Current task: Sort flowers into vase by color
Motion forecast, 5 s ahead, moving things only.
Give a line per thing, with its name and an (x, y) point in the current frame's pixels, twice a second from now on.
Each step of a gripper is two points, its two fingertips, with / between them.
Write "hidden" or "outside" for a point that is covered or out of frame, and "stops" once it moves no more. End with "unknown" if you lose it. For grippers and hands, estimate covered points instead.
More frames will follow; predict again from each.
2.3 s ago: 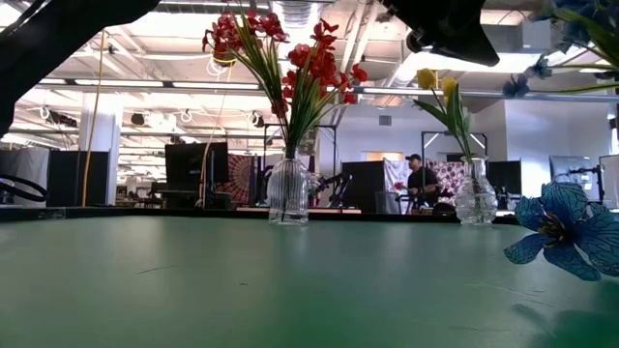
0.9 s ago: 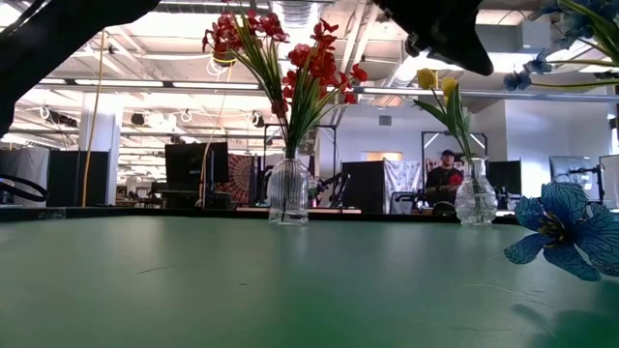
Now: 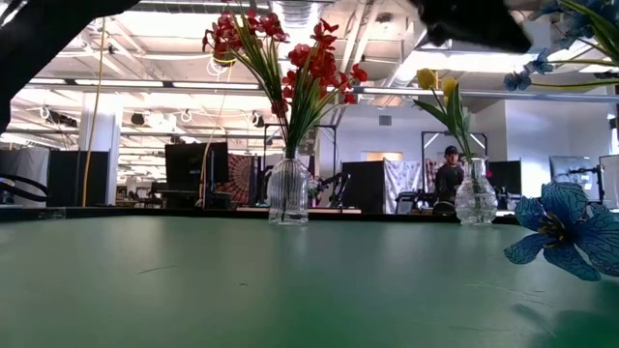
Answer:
blue flower bunch with large blossom: (573, 232) (573, 232) (573, 232) (573, 232) (573, 232) (570, 233) (553, 180) (531, 94) (501, 23) (445, 14) hidden
robot's left gripper: (530, 46)/(530, 46) outside outside outside outside outside outside outside (466, 21)/(467, 21) outside outside

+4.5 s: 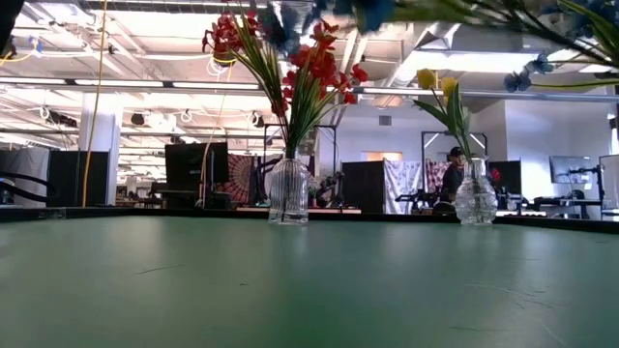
blue flower bunch with large blossom: (445, 14) hidden hidden hidden (460, 11) (459, 11) (460, 10) (463, 11) (468, 14) hidden hidden
robot's right gripper: outside outside outside outside outside outside outside (426, 6)/(416, 12) (434, 15)/(431, 16) outside outside

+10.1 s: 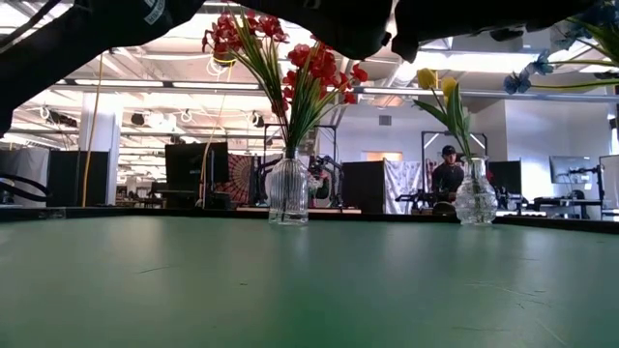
blue flower bunch with large blossom: hidden hidden (609, 24) (609, 39) hidden (605, 48) (603, 52) (600, 57) (598, 60) (589, 61) (586, 62)
blue flower bunch with green leaves: (583, 46) (583, 46) (583, 48) (583, 52) (583, 54) (581, 56) (576, 61) (570, 66) (566, 70) (556, 74) (552, 75)
yellow glass vase: hidden hidden hidden hidden hidden hidden hidden hidden (609, 185) (598, 184) (595, 184)
robot's left gripper: outside outside outside outside outside outside outside (598, 24)/(598, 24) (592, 34)/(592, 34) (586, 40)/(586, 40) (582, 45)/(582, 45)
robot's right gripper: outside outside (613, 66)/(614, 82) (617, 83)/(617, 99) outside outside outside outside outside outside outside

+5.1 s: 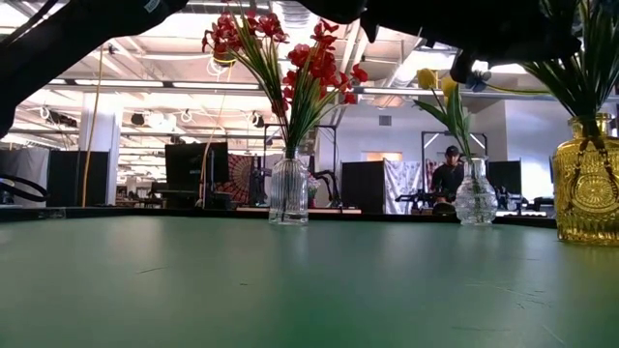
blue flower bunch with large blossom: (586, 62) (579, 62) (572, 62) (560, 61) (548, 60) (541, 60) (538, 60) stops
blue flower bunch with green leaves: (551, 75) (545, 78) (538, 81) (526, 80) (515, 79) (509, 80) stops
yellow glass vase: (595, 184) (584, 184) (574, 184) (557, 183) (542, 182) (536, 183) stops
robot's left gripper: (582, 45)/(582, 45) (576, 72)/(576, 72) (573, 82)/(576, 81) (566, 91)/(570, 89) (535, 78)/(543, 71) (521, 93)/(528, 86) (485, 120)/(490, 114) (449, 45)/(448, 37) (422, 4)/outside outside outside

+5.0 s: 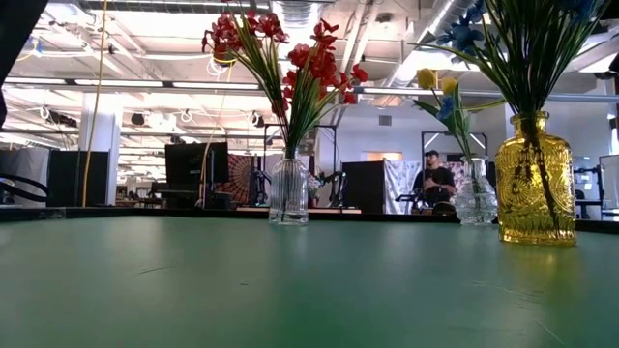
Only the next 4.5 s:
blue flower bunch with large blossom: (536, 60) (536, 60) (536, 60) (536, 60) (536, 60) (537, 60) (540, 60) (542, 60) (547, 60) (551, 60)
blue flower bunch with green leaves: (507, 81) (507, 81) (507, 81) (507, 81) (507, 81) (508, 81) (510, 80) (512, 79) (517, 79) (522, 79)
robot's left gripper: outside outside outside (485, 58)/(503, 55) (502, 65)/(520, 57) (517, 60)/(535, 50) (519, 63)/(531, 56) (525, 70)/(526, 70) (532, 102)/(532, 102) (532, 109)/(538, 107)

